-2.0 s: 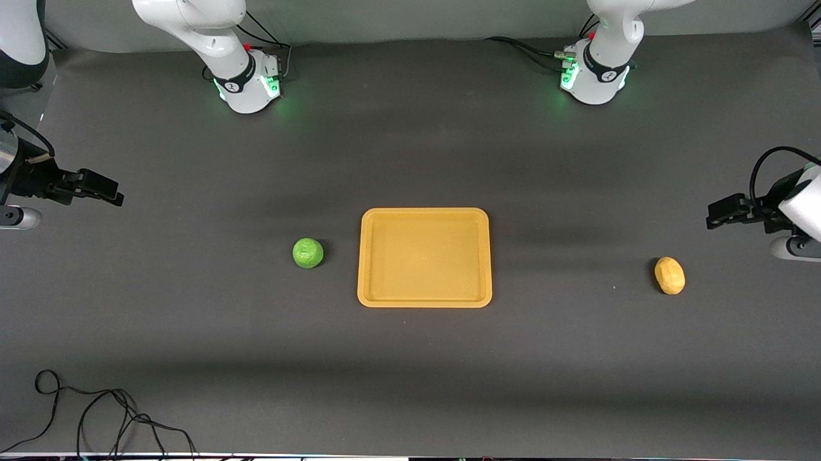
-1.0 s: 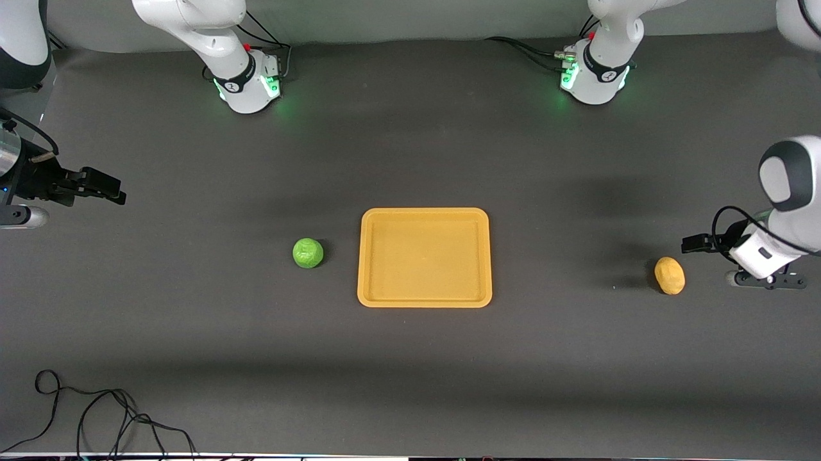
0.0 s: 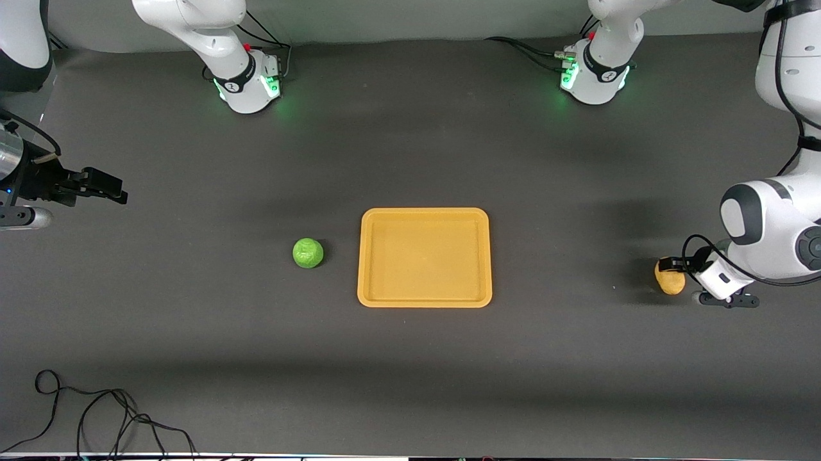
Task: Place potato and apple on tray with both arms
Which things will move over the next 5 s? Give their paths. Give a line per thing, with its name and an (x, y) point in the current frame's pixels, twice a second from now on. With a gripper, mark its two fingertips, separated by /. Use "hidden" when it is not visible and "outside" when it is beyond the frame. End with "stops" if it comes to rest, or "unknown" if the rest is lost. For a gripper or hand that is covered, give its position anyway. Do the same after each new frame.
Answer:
yellow potato: (670, 275) (610, 265) (551, 255) hidden hidden (466, 250) stops
green apple: (308, 254) (308, 254) (308, 254) (308, 254) (308, 254) (308, 254) (308, 254) (308, 254) (308, 254) (325, 240) (349, 222)
robot's left gripper: (662, 268)/(688, 269) (660, 275)/(679, 275) (568, 254)/(589, 253) (471, 231)/(491, 231) (462, 237)/(481, 237) (457, 245)/(490, 244) (518, 279)/(558, 271) (668, 274)/(714, 268) (715, 223)/(771, 223) (731, 211)/(790, 211) (731, 211)/(790, 211)
robot's right gripper: (77, 201)/(124, 199) (77, 202)/(124, 200) (81, 203)/(128, 200) (174, 188)/(222, 184) (222, 189)/(268, 185) (252, 223)/(291, 221) (276, 242)/(310, 240) (291, 249)/(324, 246) (294, 253)/(321, 252) (284, 253)/(309, 252) (232, 216)/(265, 215)

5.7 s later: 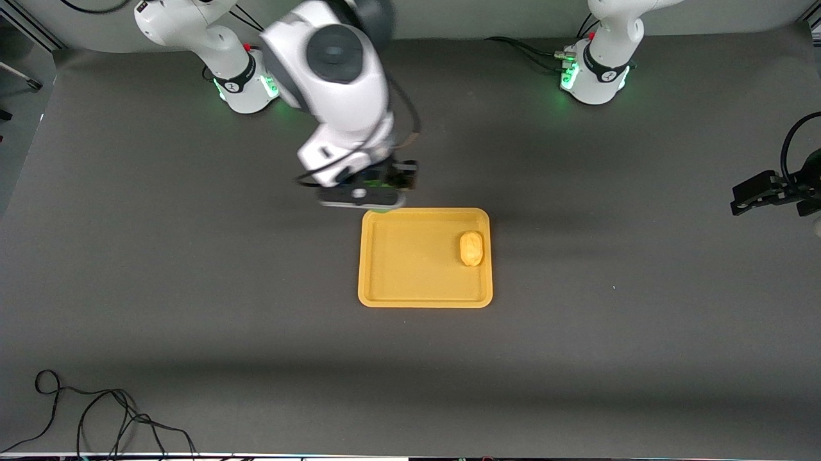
green apple: (381, 197) (398, 229) (415, 261) (419, 269) stops
robot's left gripper: (736, 210)/(797, 210) (727, 208)/(791, 209) (734, 208)/(799, 207) (732, 208)/(795, 208) (730, 213)/(792, 213) (729, 216)/(791, 216) (727, 215)/(789, 215) (708, 220)/(761, 223) (722, 224)/(777, 232) (711, 227)/(769, 232) (711, 227)/(770, 232)
robot's right gripper: (364, 191)/(397, 193) (402, 228)/(430, 232) (407, 260)/(432, 264) (403, 266)/(428, 269) (405, 268)/(429, 271) (394, 265)/(430, 271) (313, 234)/(358, 244) (181, 206)/(232, 206) (79, 187)/(127, 189) (67, 195)/(113, 198) (62, 195)/(108, 198)

